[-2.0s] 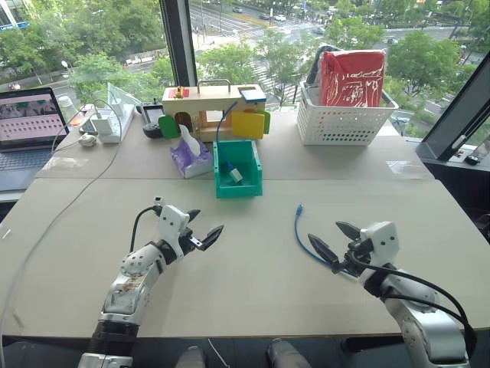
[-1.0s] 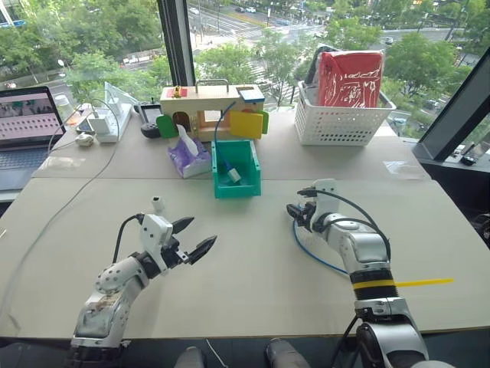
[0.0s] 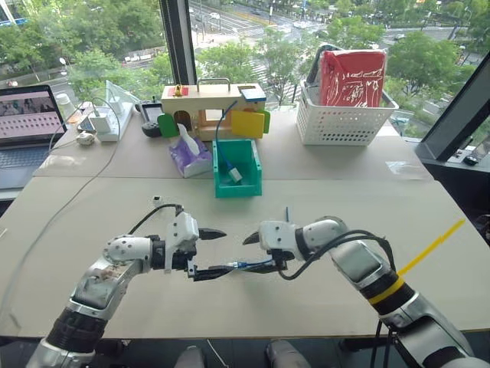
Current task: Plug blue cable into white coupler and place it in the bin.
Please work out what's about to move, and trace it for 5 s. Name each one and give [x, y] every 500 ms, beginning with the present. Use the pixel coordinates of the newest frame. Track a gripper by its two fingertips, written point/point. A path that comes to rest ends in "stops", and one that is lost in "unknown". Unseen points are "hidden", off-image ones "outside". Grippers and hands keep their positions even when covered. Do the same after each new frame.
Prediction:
blue network cable: [277, 250] [282, 254] [290, 253] [300, 240] [309, 230] [314, 233] [317, 231] [314, 231] [313, 230] [312, 230] [318, 230]
left gripper: [227, 235]/[234, 268] [240, 248]/[240, 276] [250, 262]/[249, 266] [265, 250]/[264, 255] [276, 242]/[275, 248] [280, 245]/[280, 250] [282, 247]/[282, 251] [238, 224]/[247, 236] [165, 192]/[187, 202] [144, 205]/[171, 210] [159, 195]/[180, 199]
right gripper: [241, 268]/[243, 244] [270, 243]/[280, 211] [291, 241]/[305, 214] [286, 244]/[293, 228] [282, 250]/[284, 245] [279, 245]/[280, 239] [283, 246]/[283, 241] [282, 245]/[283, 241] [282, 244]/[283, 240] [281, 245]/[282, 240] [286, 243]/[286, 239]

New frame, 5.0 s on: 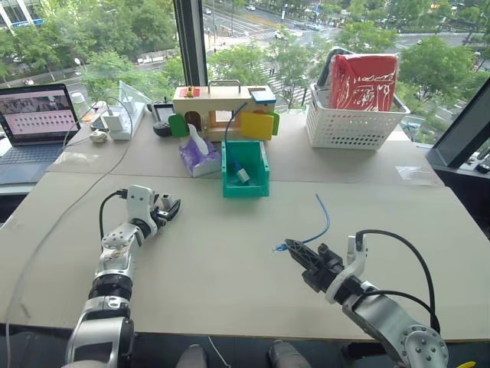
blue network cable: [318, 230] [326, 228] [346, 225] [345, 222] [332, 222] [318, 222] [315, 222] [313, 222] [307, 218] [299, 214] [301, 218]
white coupler: [167, 202] [202, 209] [257, 236] [270, 249] [270, 252] [270, 255] [270, 256] [269, 256] [269, 257] [270, 258] [270, 262]
left gripper: [159, 195]/[180, 199] [210, 205]/[217, 210] [268, 235]/[270, 245] [279, 248]/[280, 259] [278, 251]/[282, 262] [277, 253]/[283, 265] [277, 254]/[283, 266] [276, 255]/[283, 266] [276, 255]/[281, 267] [276, 257]/[280, 268] [275, 260]/[279, 271]
right gripper: [286, 243]/[286, 239] [292, 240]/[293, 236] [307, 238]/[309, 234] [305, 239]/[307, 235] [296, 242]/[297, 238] [286, 244]/[287, 240] [284, 245]/[286, 242] [284, 247]/[286, 243] [282, 246]/[284, 242] [277, 246]/[279, 242] [276, 250]/[279, 246]

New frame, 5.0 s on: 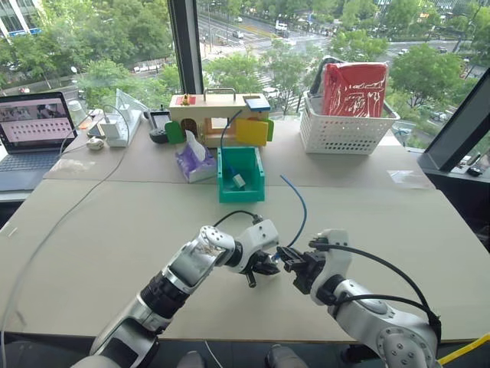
blue network cable: [301, 218] [283, 222] [288, 225] [284, 227] [290, 229] [295, 227] [318, 212] [340, 136] [273, 125] [243, 146] [234, 146]
white coupler: [270, 262] [260, 268] [261, 271] [264, 274] [267, 276] [272, 274] [289, 259] [296, 188] [257, 175] [253, 174] [246, 174]
left gripper: [275, 260]/[279, 271] [266, 266]/[270, 277] [268, 270]/[272, 281] [270, 272]/[274, 284] [272, 275]/[277, 286] [276, 272]/[282, 284] [275, 251]/[288, 272] [246, 227]/[261, 251] [216, 217]/[236, 236] [212, 205]/[234, 225] [174, 198]/[198, 212]
right gripper: [276, 250]/[279, 246] [266, 255]/[269, 251] [268, 259]/[270, 256] [269, 262]/[271, 259] [272, 265]/[275, 262] [276, 262]/[279, 259] [297, 245]/[299, 242] [309, 172]/[312, 168] [263, 159]/[266, 156] [249, 148]/[266, 140] [299, 219]/[321, 203]

